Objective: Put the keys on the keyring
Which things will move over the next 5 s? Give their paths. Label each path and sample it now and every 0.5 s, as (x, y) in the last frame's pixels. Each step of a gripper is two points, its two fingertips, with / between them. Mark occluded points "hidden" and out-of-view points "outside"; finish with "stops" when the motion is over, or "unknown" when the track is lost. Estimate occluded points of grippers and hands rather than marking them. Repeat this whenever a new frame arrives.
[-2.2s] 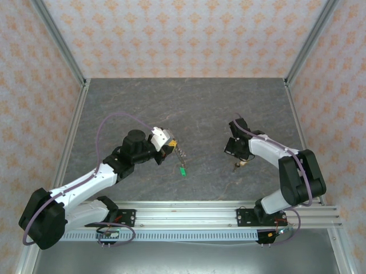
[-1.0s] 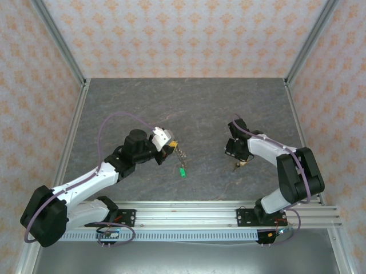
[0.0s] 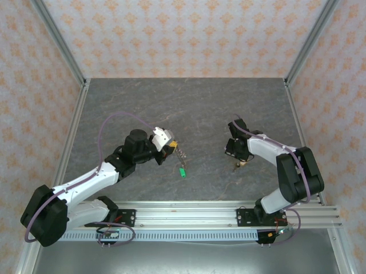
large metal keyring: (178, 148) (178, 148) (178, 148) (178, 148) (178, 148) (178, 148) (181, 150) (185, 153) (186, 151) stops
key with white tag: hidden hidden hidden hidden hidden (214, 140) (209, 148) (202, 152) (193, 153) (189, 153) (188, 153)
robot's left gripper: (176, 144)/(176, 144) (176, 144)/(176, 144) (176, 144)/(176, 144) (177, 145)/(177, 145) (177, 145)/(177, 145) (177, 145)/(177, 145) (179, 145)/(179, 145) (184, 149)/(184, 149) stops
robot's right gripper: (232, 153)/(234, 154) (232, 153)/(234, 154) (233, 153)/(234, 154) (233, 153)/(234, 154) (233, 153)/(234, 153) (228, 144)/(228, 144) (211, 145)/(211, 145) (203, 148)/(203, 148) (193, 149)/(193, 149) (190, 148)/(190, 148) (189, 147)/(189, 147)

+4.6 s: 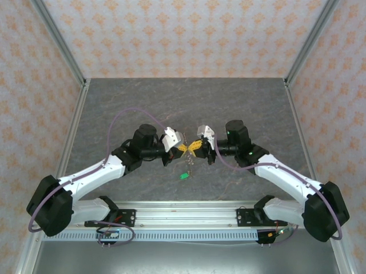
robot's right gripper: (189, 149)/(189, 149) (189, 146)/(189, 146) (188, 145)/(188, 145) (191, 145)/(191, 145) (193, 148)/(193, 148) (193, 149)/(193, 148) (196, 149)/(198, 146) (194, 153)/(195, 149) stops

